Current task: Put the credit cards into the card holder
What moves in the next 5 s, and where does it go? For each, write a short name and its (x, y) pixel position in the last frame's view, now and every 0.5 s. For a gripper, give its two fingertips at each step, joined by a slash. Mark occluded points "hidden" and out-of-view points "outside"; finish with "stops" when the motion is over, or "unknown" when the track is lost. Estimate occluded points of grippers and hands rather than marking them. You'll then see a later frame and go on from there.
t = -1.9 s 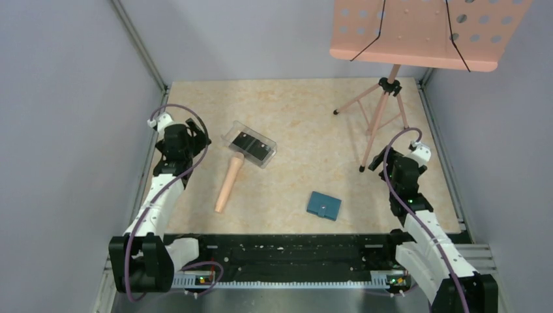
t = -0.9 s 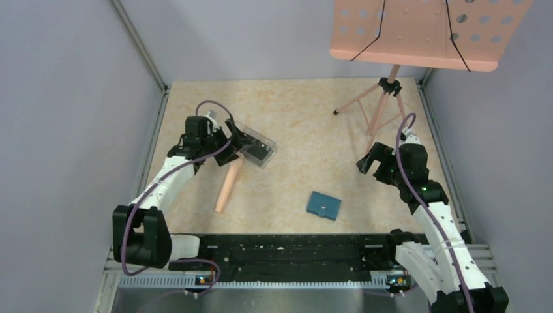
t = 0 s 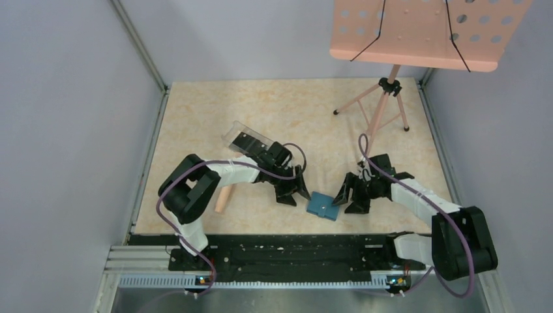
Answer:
blue card holder: (324, 206) (325, 201) (326, 198) (324, 196) (318, 188) (317, 169) (316, 152) (316, 152) (312, 154) (309, 154) (307, 169)
robot's left gripper: (296, 204)/(310, 198) (313, 189)/(316, 188) (297, 178)/(312, 178) (301, 202)/(312, 196) (306, 192)/(315, 186) (288, 172)/(303, 165) (300, 166)/(309, 159) (309, 158)/(309, 158) (304, 161)/(304, 161) (301, 163)/(303, 160) (290, 156)/(306, 158)
robot's right gripper: (333, 204)/(344, 211) (325, 212)/(332, 216) (319, 202)/(336, 207) (326, 196)/(339, 201) (323, 204)/(323, 205) (321, 183)/(321, 183) (316, 162)/(316, 162) (315, 162)/(317, 165) (317, 152)/(319, 161) (314, 151)/(314, 152) (313, 167)/(313, 167)

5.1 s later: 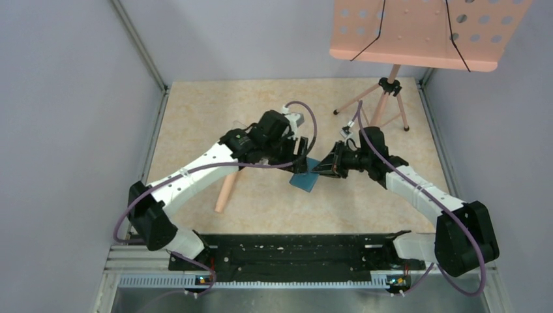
blue card holder: (306, 175) (305, 178) (307, 182) (307, 183) (306, 188) (306, 190) (306, 190) (306, 190) (296, 177) (285, 164) (290, 178)
robot's left gripper: (290, 165)/(307, 170) (294, 175)/(308, 182) (291, 174)/(305, 180) (297, 179)/(304, 181) (267, 182)/(274, 183) (275, 170)/(286, 168) (291, 183)/(297, 183) (289, 188)/(293, 187) (287, 177)/(287, 177) (278, 158)/(278, 158) (282, 171)/(282, 171)
robot's right gripper: (312, 171)/(312, 171) (311, 173)/(311, 173) (311, 176)/(312, 176) (313, 178)/(313, 179) (311, 184)/(312, 185) (312, 186)/(312, 186) (312, 186)/(312, 186) (311, 187)/(312, 187) (309, 185)/(318, 190) (309, 169)/(321, 169) (304, 160)/(313, 157)

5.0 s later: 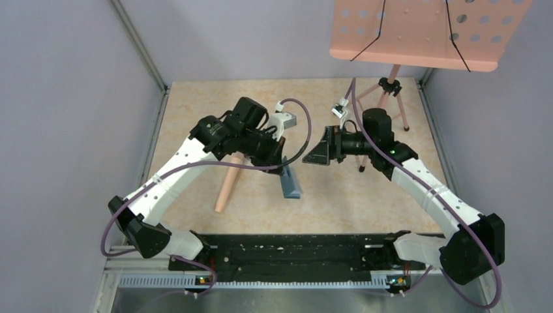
blue card holder: (290, 179) (285, 177) (291, 185) (291, 190) (285, 193) (278, 186) (267, 185) (280, 178) (284, 183) (283, 185) (281, 179)
robot's left gripper: (282, 172)/(282, 172) (276, 173)/(276, 173) (278, 181)/(278, 181) (278, 179)/(278, 179) (273, 169)/(273, 169) (278, 165)/(278, 165) (279, 162)/(280, 165) (253, 140)/(274, 157) (266, 155)/(279, 175) (286, 165)/(288, 178) (285, 167)/(285, 167)
robot's right gripper: (303, 159)/(312, 156) (299, 147)/(307, 142) (287, 152)/(290, 145) (280, 166)/(280, 162) (287, 177)/(287, 173) (281, 186)/(286, 179) (285, 174)/(285, 174) (295, 169)/(295, 169) (298, 179)/(298, 179) (298, 181)/(298, 181) (298, 172)/(302, 167)

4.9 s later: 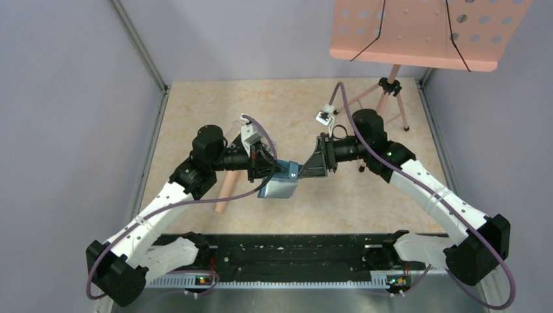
blue card holder: (280, 179) (286, 178) (287, 176) (289, 179) (294, 180) (295, 180) (296, 181) (295, 181) (294, 182) stops
robot's left gripper: (286, 168)/(286, 168) (287, 164)/(287, 164) (287, 161)/(287, 161) (275, 150)/(287, 163) (254, 167)/(273, 173) (256, 183)/(275, 188) (265, 176)/(281, 183) (268, 171)/(285, 177) (270, 168)/(286, 174) (283, 166)/(290, 172) (288, 172)/(288, 172)

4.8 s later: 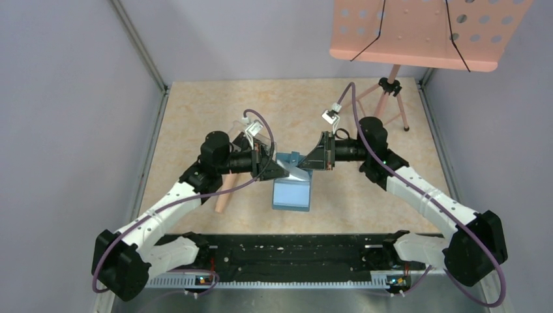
blue card holder: (292, 182) (289, 185) (286, 189) (288, 179) (290, 170) (289, 177) (288, 183) (292, 187) (301, 195) (305, 195) (307, 195)
robot's left gripper: (288, 172)/(288, 172) (285, 172)/(285, 172) (286, 180)/(286, 180) (283, 178)/(287, 180) (286, 181)/(286, 181) (283, 186)/(284, 186) (279, 193)/(280, 194) (252, 167)/(272, 168) (243, 160)/(265, 158) (249, 164)/(269, 162) (252, 167)/(272, 168)
robot's right gripper: (296, 165)/(296, 165) (301, 165)/(311, 161) (297, 176)/(305, 171) (292, 176)/(292, 176) (299, 167)/(301, 166) (297, 172)/(302, 170) (297, 174)/(297, 173) (300, 180)/(300, 180) (310, 187)/(310, 187) (314, 190)/(316, 191) (314, 190)/(333, 198)

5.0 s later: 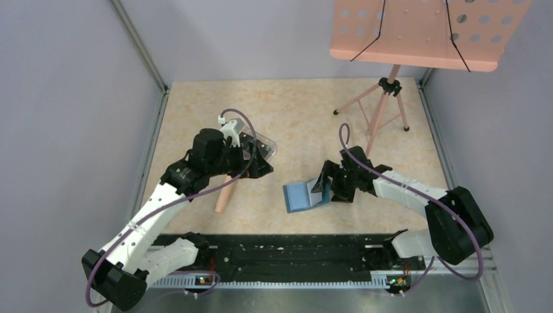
clear plastic tray with black cards: (250, 144) (250, 144) (250, 144) (250, 144) (250, 145) (254, 147) (267, 152) stops
robot's left gripper: (252, 167)/(272, 168) (254, 175)/(273, 176) (258, 185)/(276, 185) (256, 169)/(277, 168) (260, 152)/(278, 155) (268, 162)/(275, 163) (290, 163)/(302, 161) (265, 143)/(278, 140) (252, 147)/(265, 147) (260, 153)/(273, 153) (279, 159)/(290, 158)
robot's right gripper: (313, 190)/(331, 198) (320, 185)/(332, 187) (316, 191)/(316, 191) (318, 201)/(318, 201) (316, 203)/(316, 203) (312, 196)/(312, 196) (312, 195)/(312, 195) (300, 176)/(307, 178) (288, 162)/(301, 166) (289, 163)/(295, 165) (291, 163)/(294, 165)

